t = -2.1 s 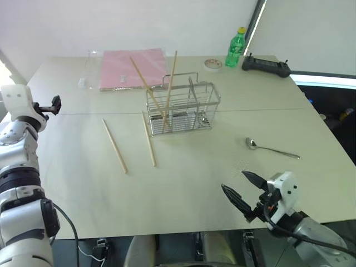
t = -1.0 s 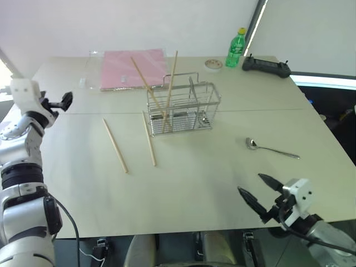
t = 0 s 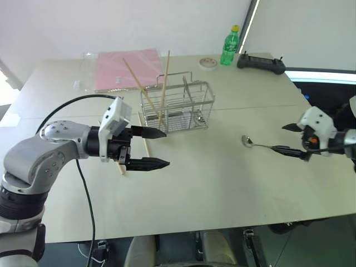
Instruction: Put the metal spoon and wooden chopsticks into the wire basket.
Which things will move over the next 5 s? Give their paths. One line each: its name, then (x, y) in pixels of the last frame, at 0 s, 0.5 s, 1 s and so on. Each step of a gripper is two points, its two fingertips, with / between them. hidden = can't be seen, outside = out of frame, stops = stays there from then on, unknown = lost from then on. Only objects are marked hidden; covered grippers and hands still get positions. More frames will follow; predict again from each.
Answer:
metal spoon: (270, 148) (270, 148) (269, 152) (268, 162) (225, 88) (205, 51) (200, 67) (200, 97) (198, 98) (202, 99) (202, 99)
left gripper: (166, 135)/(170, 164) (166, 131)/(171, 160) (166, 125)/(172, 155) (168, 118)/(174, 147) (163, 97)/(172, 122) (157, 86)/(169, 111) (152, 81)/(166, 105) (141, 76)/(156, 99) (108, 83)/(127, 97) (85, 104)/(108, 107) (100, 115)/(119, 117)
right gripper: (270, 147)/(281, 127) (258, 149)/(265, 136) (255, 152)/(259, 146) (258, 159)/(259, 156) (221, 83)/(224, 81) (202, 44)/(205, 42) (197, 47)/(207, 47) (218, 74)/(238, 67) (240, 121)/(256, 101) (230, 155)/(245, 134) (225, 159)/(241, 140)

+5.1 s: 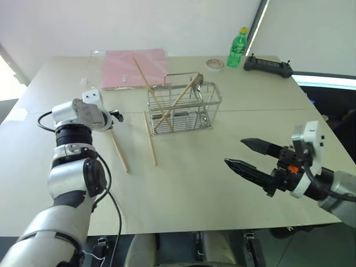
metal spoon: (202, 99) (203, 99) (205, 100) (206, 100) (206, 100) (206, 100) (206, 100) (208, 100) (211, 100) stops
wooden chopstick: (113, 146) (118, 105) (123, 52) (145, 32) (174, 64) (176, 87) (176, 87) (178, 87) (181, 88) stops
wire basket: (181, 107) (183, 107) (186, 107) (188, 107) (188, 107) (188, 107) (188, 107) (189, 107) (193, 108) stops
left gripper: (103, 117)/(122, 118) outside outside outside (169, 10)/(182, 9) (136, 16)/(161, 15) (102, 54)/(126, 53) (121, 102)/(143, 104) (134, 110)/(153, 110) (147, 116)/(157, 116) (146, 117)/(150, 117)
right gripper: (224, 160)/(240, 141) (226, 159)/(243, 141) (228, 158)/(245, 141) (230, 158)/(249, 142) (235, 154)/(255, 141) (238, 148)/(257, 137) (233, 147)/(251, 135) (228, 148)/(247, 136) (231, 148)/(251, 138) (233, 148)/(255, 140) (236, 146)/(257, 138)

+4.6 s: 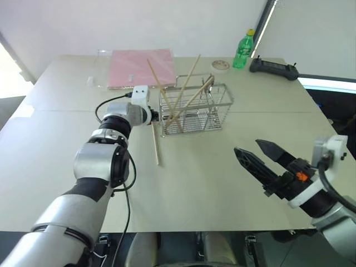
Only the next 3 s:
wooden chopstick: (155, 137) (143, 137) (117, 71) (181, 31) (184, 51) (172, 82) (170, 86)
left gripper: (150, 117)/(156, 117) (145, 117)/(149, 117) (108, 40)/(112, 40) outside (189, 12)/(195, 14) (175, 22)/(197, 28) (141, 82)/(149, 104)
right gripper: (234, 148)/(255, 140) (236, 145)/(257, 137) (238, 145)/(258, 135) (239, 148)/(258, 139) (243, 147)/(265, 139) (244, 140)/(265, 131) (255, 137)/(276, 124)

